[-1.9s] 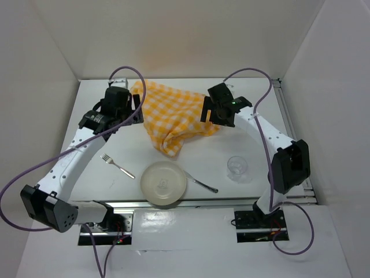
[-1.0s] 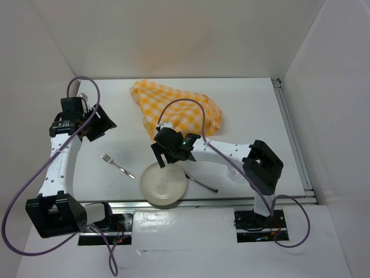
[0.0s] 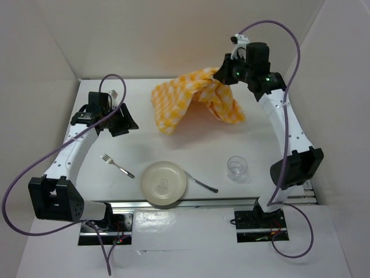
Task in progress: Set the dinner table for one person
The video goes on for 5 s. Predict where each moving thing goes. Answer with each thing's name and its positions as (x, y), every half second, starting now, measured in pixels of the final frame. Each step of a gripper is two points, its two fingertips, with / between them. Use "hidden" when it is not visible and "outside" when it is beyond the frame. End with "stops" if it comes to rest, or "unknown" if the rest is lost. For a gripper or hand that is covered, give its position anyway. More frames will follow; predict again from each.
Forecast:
yellow checkered cloth: (195, 98) (194, 104) (193, 109) (193, 109) (189, 108) (179, 116) (176, 118) (176, 118) (175, 113) (174, 108) (174, 109)
robot's left gripper: (128, 131)/(138, 127) (151, 137)/(165, 133) (158, 147)/(169, 137) (134, 140)/(143, 127) (118, 143)/(126, 130) (109, 142)/(118, 128) (129, 152)/(140, 139) (141, 157)/(152, 144) (149, 132)/(149, 132) (141, 97)/(141, 97) (142, 96)/(142, 96)
robot's right gripper: (215, 76)/(215, 76) (206, 114)/(223, 115) (211, 115)/(220, 118) (170, 138)/(186, 141) (159, 126)/(159, 126) (135, 143)/(149, 141) (177, 126)/(194, 127) (197, 134)/(214, 138) (201, 140)/(218, 145) (199, 127)/(206, 129) (178, 111)/(188, 118)

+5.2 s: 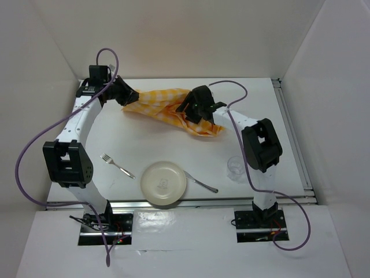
yellow checkered cloth: (174, 109) (174, 109) (174, 110) (174, 109) (182, 85) (179, 96) (172, 133) (172, 133) (172, 132) (175, 128) (180, 125)
robot's left gripper: (142, 97)/(142, 97) (140, 98)/(140, 98) (141, 100)/(141, 100) (138, 99)/(138, 99) (127, 68)/(127, 68) (112, 99)/(113, 96) (94, 110)/(103, 98) (115, 128)/(122, 122) (120, 130)/(128, 125) (123, 122)/(134, 116) (122, 125)/(131, 121)
robot's right gripper: (176, 110)/(186, 118) (175, 103)/(185, 111) (174, 103)/(182, 109) (184, 105)/(184, 105) (252, 42)/(252, 42) (239, 98)/(250, 100) (245, 106)/(260, 110) (224, 126)/(239, 132) (228, 131)/(228, 131) (229, 116)/(229, 116) (230, 111)/(230, 111)

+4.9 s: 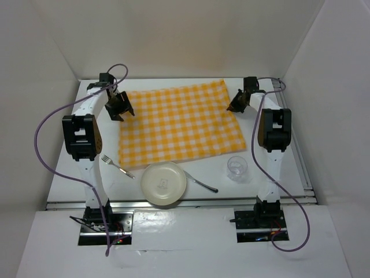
clear drinking glass: (237, 168) (237, 168) (237, 168) (237, 168) (237, 168) (237, 168) (237, 168) (245, 154) (230, 105) (221, 97) (220, 96)
robot's left gripper: (123, 120)/(134, 115) (115, 135)/(129, 129) (127, 126)/(127, 126) (121, 124)/(134, 118) (105, 100)/(121, 93) (115, 127)/(130, 121) (123, 130)/(138, 125) (124, 129)/(139, 124) (123, 132)/(138, 126) (123, 148)/(138, 143) (123, 155)/(139, 150)
robot's right gripper: (229, 110)/(229, 110) (231, 112)/(231, 112) (232, 115)/(232, 115) (230, 109)/(241, 118) (243, 104)/(257, 114) (242, 145)/(255, 157) (242, 166)/(248, 173) (249, 164)/(249, 165) (238, 107)/(239, 108) (228, 98)/(228, 99) (221, 97)/(234, 104)

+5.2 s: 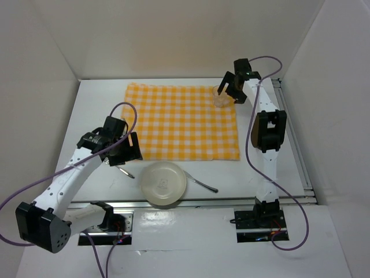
cream round plate: (164, 183) (164, 183) (164, 178) (168, 154) (180, 119) (180, 124) stops
metal table knife: (197, 180) (197, 180) (197, 180) (195, 180) (195, 180) (195, 180) (195, 180) (195, 180) (195, 180) (193, 181) (186, 185)
robot's left gripper: (125, 162)/(142, 158) (133, 187)/(147, 181) (145, 187)/(145, 187) (145, 155)/(145, 155) (159, 122)/(159, 122) (162, 129)/(163, 128) (153, 131)/(168, 125) (127, 123)/(145, 115) (118, 135)/(135, 127) stops
robot's right gripper: (220, 94)/(235, 102) (231, 71)/(249, 81) (229, 97)/(246, 106) (230, 99)/(248, 108) (235, 117)/(254, 124) (238, 129)/(257, 136) (238, 132)/(257, 139) (205, 163)/(219, 161) (195, 183)/(205, 178) (194, 182)/(200, 179) (185, 185)/(185, 185)

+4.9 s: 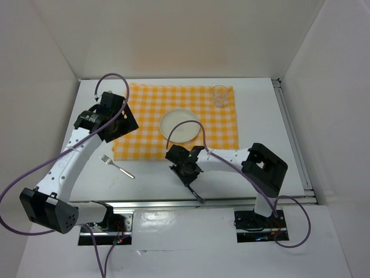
metal table knife: (187, 185) (186, 184) (186, 184) (185, 184) (184, 186) (183, 186) (183, 186) (176, 186) (175, 180) (184, 153) (216, 128)
robot's right gripper: (187, 184)/(187, 184) (183, 179)/(183, 179) (182, 178)/(187, 174) (186, 187)/(192, 183) (182, 187)/(188, 183) (179, 187)/(188, 182) (181, 188)/(184, 186) (176, 188)/(178, 185) (175, 182)/(177, 180) (182, 154)/(184, 152) (214, 130)/(217, 129)

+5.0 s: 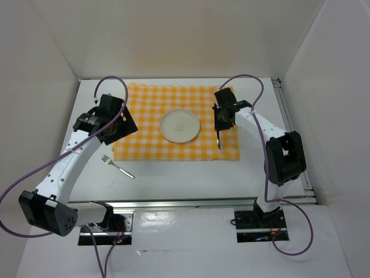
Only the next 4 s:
metal fork: (117, 166) (117, 166) (117, 166) (117, 166) (114, 162) (113, 126) (145, 126) (145, 129) (145, 131)
robot's left gripper: (117, 138)/(134, 130) (115, 149)/(131, 140) (108, 161)/(119, 152) (114, 170)/(122, 162) (113, 169)/(114, 168) (111, 122)/(112, 121) (144, 125)/(145, 125) (142, 132)/(148, 133) (135, 114)/(152, 115)
robot's right gripper: (216, 129)/(219, 129) (217, 127)/(220, 127) (211, 120)/(226, 122) (215, 114)/(230, 115) (217, 118)/(233, 120) (217, 117)/(232, 119) (224, 118)/(240, 120) (229, 120)/(248, 122) (233, 117)/(254, 121)

